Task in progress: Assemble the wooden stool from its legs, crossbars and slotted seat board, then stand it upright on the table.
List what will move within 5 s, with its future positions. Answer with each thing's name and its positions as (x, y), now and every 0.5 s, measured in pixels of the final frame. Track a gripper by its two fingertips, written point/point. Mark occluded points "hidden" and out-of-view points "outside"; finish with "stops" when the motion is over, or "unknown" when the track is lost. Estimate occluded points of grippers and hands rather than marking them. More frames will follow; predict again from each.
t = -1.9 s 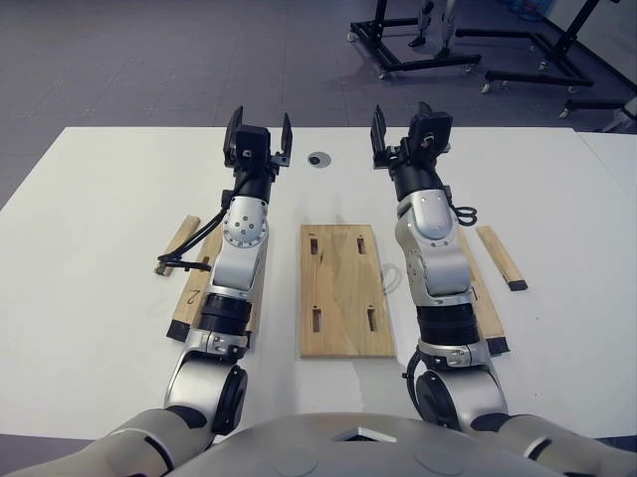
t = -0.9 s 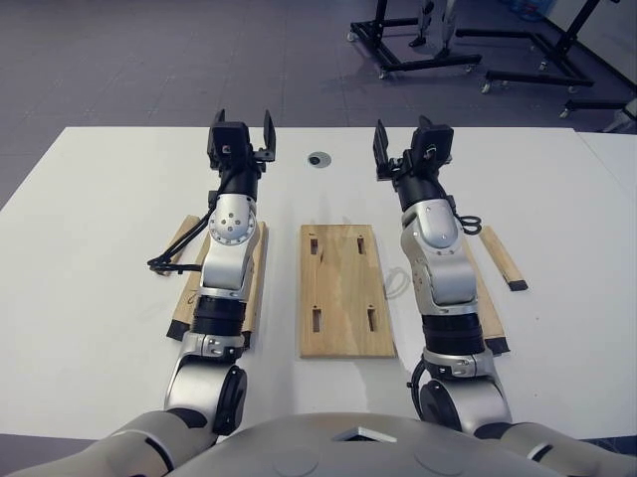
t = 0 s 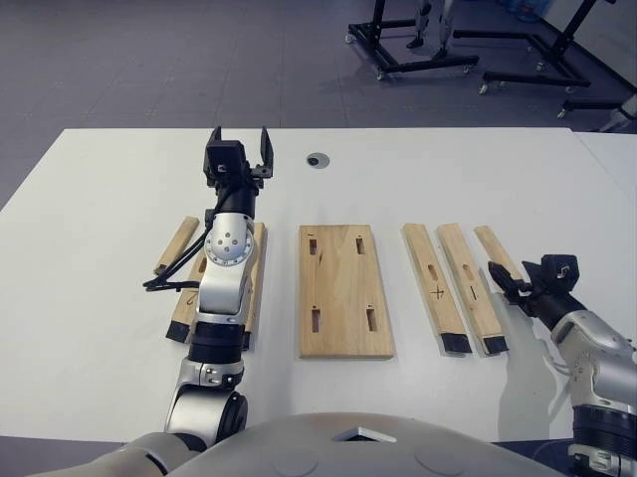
short wooden crossbar: (502, 258) (502, 258) (459, 206) (388, 118) (316, 134) (301, 143) (301, 145) (303, 158) (307, 167) (269, 150) (223, 170)
left gripper: (219, 125)/(264, 125) (209, 142)/(250, 136) (234, 136)/(261, 129) (282, 115)/(289, 109) (309, 123)/(317, 113) (309, 127)/(318, 118) (309, 134)/(317, 128) (311, 148)/(320, 143) (316, 157)/(325, 152) (278, 140)/(287, 135) (231, 158)/(240, 157)
right gripper: (489, 261)/(523, 261) (491, 265)/(516, 263) (451, 217)/(473, 212) (384, 136)/(404, 127) (317, 160)/(334, 143) (303, 166)/(320, 150) (303, 167)/(320, 152) (308, 177)/(322, 161) (314, 186)/(326, 169) (331, 200)/(351, 178) (382, 163)/(414, 149)

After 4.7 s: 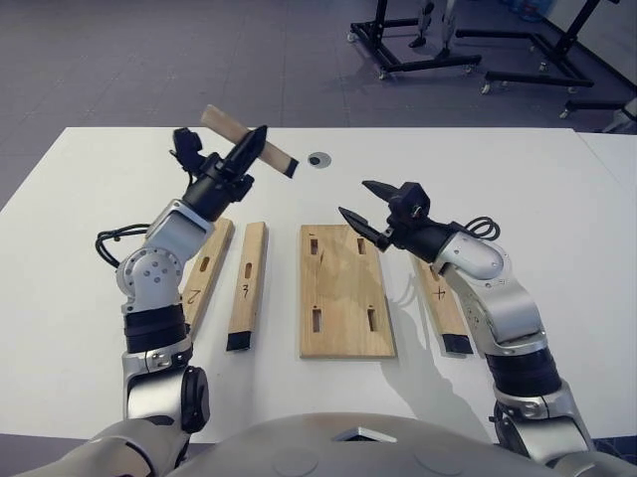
short wooden crossbar: (250, 141) (205, 189) (198, 205) (192, 221) (185, 236) (184, 239) (180, 243) stops
left gripper: (258, 130)/(267, 125) (213, 177)/(222, 178) (206, 193)/(215, 194) (199, 209)/(208, 210) (192, 226)/(201, 227) (191, 229)/(200, 230) (187, 234)/(196, 234) (183, 237)/(192, 237) (179, 239)/(193, 239) (172, 241)/(206, 241) (176, 211)/(201, 211)
right gripper: (338, 207)/(362, 182) (411, 133)/(448, 127) (410, 139)/(447, 134) (408, 145)/(445, 140) (407, 151)/(444, 146) (407, 153)/(445, 149) (406, 154)/(444, 149) stops

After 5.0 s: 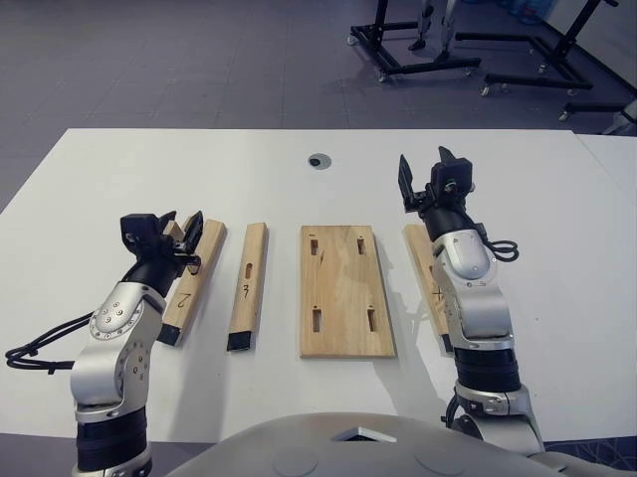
short wooden crossbar: (181, 247) (181, 247) (181, 247) (181, 247) (182, 247) (184, 247) (184, 247) (185, 247) (191, 230) (219, 140) (233, 124)
wooden leg marked 2: (193, 280) (193, 280) (193, 280) (194, 279) (194, 279) (195, 279) (196, 279) (198, 279) (213, 260) (283, 164) (317, 139)
left gripper: (176, 211)/(201, 211) (163, 154)/(193, 157) (170, 163)/(198, 164) (161, 151)/(190, 149) (141, 161)/(175, 163) (162, 244)/(198, 252) (171, 267)/(205, 275) (177, 276)/(207, 282) (195, 267)/(221, 273) (259, 190)/(281, 201) (286, 176)/(307, 194)
right gripper: (401, 153)/(440, 146) (404, 154)/(443, 148) (399, 152)/(436, 143) (401, 149)/(438, 140) (404, 156)/(442, 149) (402, 167)/(439, 161) (402, 167)/(439, 161) (403, 165)/(440, 159) (398, 161)/(430, 153) (371, 150)/(379, 136) (341, 177)/(343, 154)

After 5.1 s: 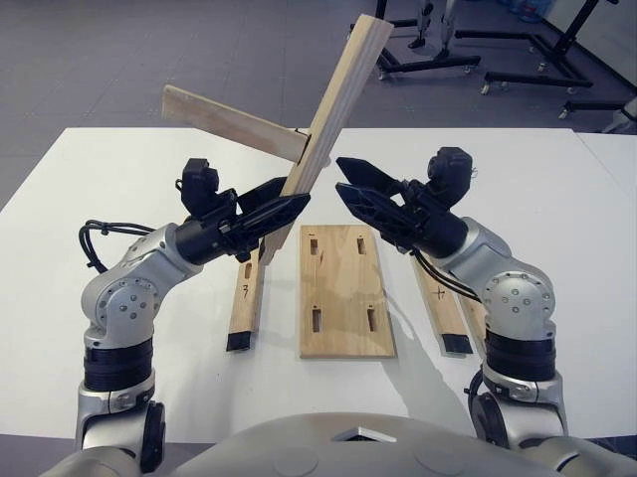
short wooden crossbar: (235, 124) (246, 138) (258, 151) (306, 133) (331, 149) (332, 182) (335, 196) (338, 202) (340, 208) (342, 203) (342, 200)
wooden leg marked 2: (322, 137) (331, 153) (340, 169) (373, 146) (383, 154) (385, 182) (392, 195) (395, 200) (397, 205) (396, 199) (393, 196)
left gripper: (290, 177)/(311, 196) (298, 190)/(318, 210) (306, 203)/(326, 225) (298, 206)/(313, 225) (279, 207)/(293, 222) (263, 204)/(279, 216) (256, 202)/(273, 212) (254, 201)/(271, 211) (254, 200)/(271, 210) (254, 203)/(271, 212) (220, 209)/(244, 214)
right gripper: (335, 185)/(336, 159) (335, 164)/(333, 145) (335, 142)/(330, 131) (357, 124)/(363, 111) (360, 151)/(372, 130) (362, 190)/(370, 163) (369, 203)/(375, 176) (374, 207)/(378, 182) (379, 211)/(380, 188) (406, 183)/(416, 160) (448, 150)/(480, 135)

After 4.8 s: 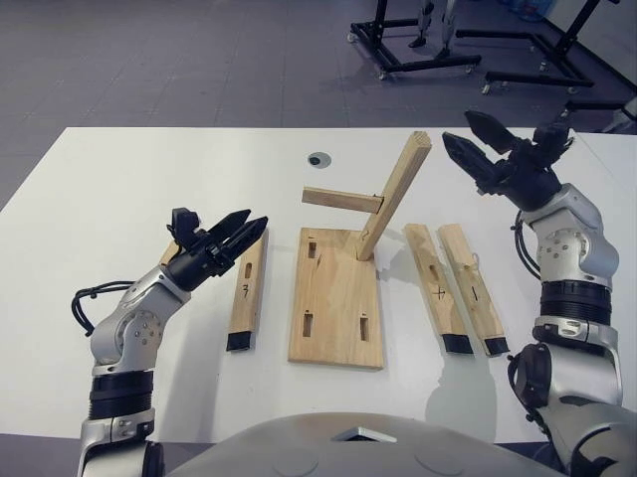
wooden leg marked 1: (472, 288) (472, 288) (472, 288) (472, 288) (474, 269) (461, 125) (402, 120) (332, 151) (295, 184) (290, 204) (288, 212)
left gripper: (251, 210)/(268, 218) (174, 209)/(209, 209) (173, 211)/(209, 208) (171, 211)/(208, 206) (171, 199)/(207, 194) (213, 149)/(241, 154) (250, 153)/(267, 162) (285, 171)/(289, 184) (315, 185)/(317, 202) (317, 189)/(318, 202) (313, 193)/(315, 205)
right gripper: (443, 133)/(465, 111) (455, 176)/(502, 171) (450, 242)/(493, 239) (455, 290)/(486, 287) (461, 274)/(488, 273) (445, 149)/(471, 149) (396, 158)/(418, 150) (339, 201)/(355, 183) (312, 238)/(324, 212) (307, 248)/(319, 223) (308, 254)/(317, 227)

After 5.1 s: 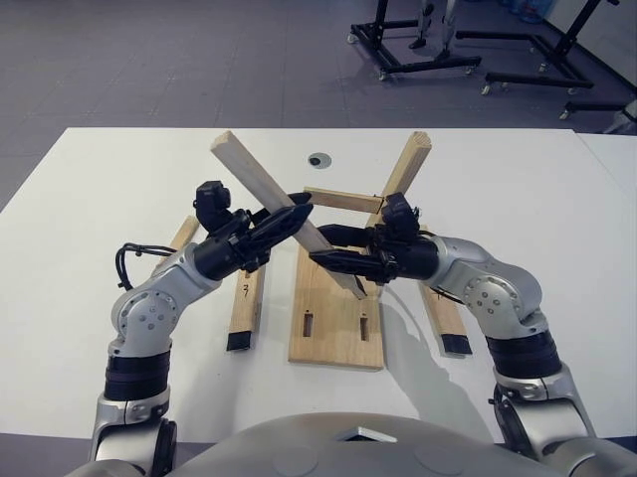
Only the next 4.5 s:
short wooden crossbar: (342, 200) (342, 200) (342, 200) (342, 200) (343, 201) (344, 203) (339, 214) stops
wooden leg marked 1: (288, 214) (235, 185) (236, 181) (239, 183) (256, 194) (274, 206) (277, 219) (270, 221) stops
slotted wooden seat board: (336, 298) (336, 298) (336, 298) (336, 298) (338, 300) (341, 301) (345, 313) stops
left gripper: (312, 194)/(314, 206) (256, 170)/(265, 181) (272, 161)/(271, 180) (273, 168)/(276, 188) (286, 181)/(289, 203) (298, 194)/(303, 218) (302, 211)/(306, 235) (296, 211)/(301, 234) stops
right gripper: (309, 255)/(317, 228) (335, 225)/(343, 192) (306, 236)/(310, 188) (321, 200)/(322, 148) (341, 144)/(356, 105) (360, 89)/(389, 61) (387, 69)/(425, 40) (374, 114)/(407, 81) (382, 111)/(417, 81) (381, 114)/(416, 80)

